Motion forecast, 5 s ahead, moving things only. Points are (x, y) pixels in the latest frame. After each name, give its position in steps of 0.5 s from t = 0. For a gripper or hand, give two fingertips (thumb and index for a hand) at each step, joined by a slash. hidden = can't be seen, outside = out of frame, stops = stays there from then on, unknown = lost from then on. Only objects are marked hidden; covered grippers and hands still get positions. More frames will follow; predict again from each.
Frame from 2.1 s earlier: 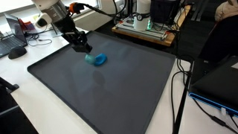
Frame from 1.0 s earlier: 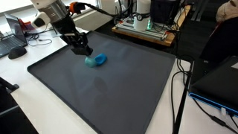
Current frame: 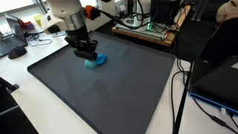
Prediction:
teal scoop with black handle: (88, 59) (85, 55) (82, 50) (81, 45) (79, 44) (78, 42) (76, 34) (83, 29) (91, 26) (92, 27) (96, 30)
gripper: (83, 53)/(90, 55) (78, 49)/(85, 50) (75, 44)/(80, 43) (75, 41)/(78, 38) (75, 41)/(77, 38) (74, 39)/(76, 36) (71, 30)/(75, 27) (77, 24)/(83, 22) (85, 20)/(93, 19) (86, 20)/(94, 20) (84, 18)/(92, 19)

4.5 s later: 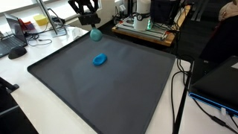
teal scoop with black handle: (93, 27) (96, 30) (100, 34) (103, 38) (102, 39) (101, 39) (98, 39) (96, 39) (99, 41) (101, 45) (100, 51)
gripper: (86, 20)/(94, 20) (84, 18)/(92, 19) (91, 20)/(99, 21) (99, 31)/(106, 32) (99, 33)/(106, 34) (96, 34)/(102, 36) (94, 35)/(101, 36) (92, 29)/(99, 31) (95, 31)/(102, 32) (97, 39)/(103, 40) (96, 46)/(103, 47)

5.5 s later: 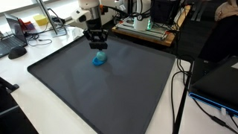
teal scoop with black handle: (100, 51) (99, 51) (99, 52) (98, 52) (99, 52) (98, 52) (100, 51) (103, 50) (100, 49) (94, 47) (91, 45)
gripper: (95, 45)/(102, 46) (95, 46)/(102, 46) (95, 48)/(102, 47) (94, 48)/(101, 47) (94, 48)/(101, 46) (94, 48)/(99, 46) (94, 49)/(98, 46) (97, 47)/(100, 43) (95, 45)/(100, 42) (87, 43)/(94, 40) (84, 40)/(91, 38)

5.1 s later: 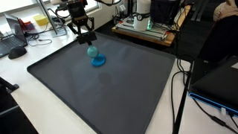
teal scoop with black handle: (90, 45) (91, 43) (86, 41) (89, 32) (94, 31) (98, 33) (102, 35) (108, 40) (113, 46) (113, 55) (111, 60)
gripper: (84, 40)/(91, 38) (86, 38)/(93, 36) (80, 35)/(88, 34) (82, 25)/(90, 24) (84, 24)/(92, 23) (86, 25)/(94, 24) (96, 27)/(105, 28) (106, 32)/(115, 34) (111, 39)/(119, 42) (113, 50)/(120, 52) (111, 56)/(118, 59)

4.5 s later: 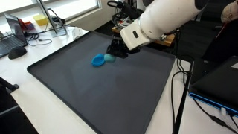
teal scoop with black handle: (113, 55) (111, 60) (107, 63) (102, 64) (98, 63) (95, 62) (93, 61) (92, 61) (91, 61) (90, 61) (88, 60)
human hand: outside (235, 7)/(232, 15) (226, 5)/(221, 13) (214, 3)/(209, 9) (201, 1)/(196, 5) (191, 1)/(188, 4) (186, 0)/(182, 3) outside outside outside outside
gripper: (113, 50)/(120, 53) (110, 56)/(117, 59) (104, 58)/(111, 61) (100, 59)/(107, 62) (94, 58)/(101, 61) (90, 58)/(97, 59) (87, 56)/(94, 57) (85, 56)/(92, 56) (85, 56)/(92, 56) (84, 55)/(90, 55) (81, 56)/(87, 54)

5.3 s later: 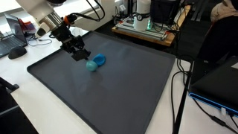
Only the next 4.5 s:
teal scoop with black handle: (87, 61) (83, 58) (80, 51) (82, 45) (91, 44) (96, 42) (98, 43) (98, 47) (97, 50) (97, 52)
gripper: (80, 56)/(85, 54) (77, 54)/(82, 51) (74, 47)/(78, 44) (77, 41)/(82, 38) (86, 39)/(92, 37) (93, 36)/(100, 36) (94, 37)/(101, 37) (94, 41)/(101, 41) (93, 44)/(100, 45) (95, 46)/(102, 47)

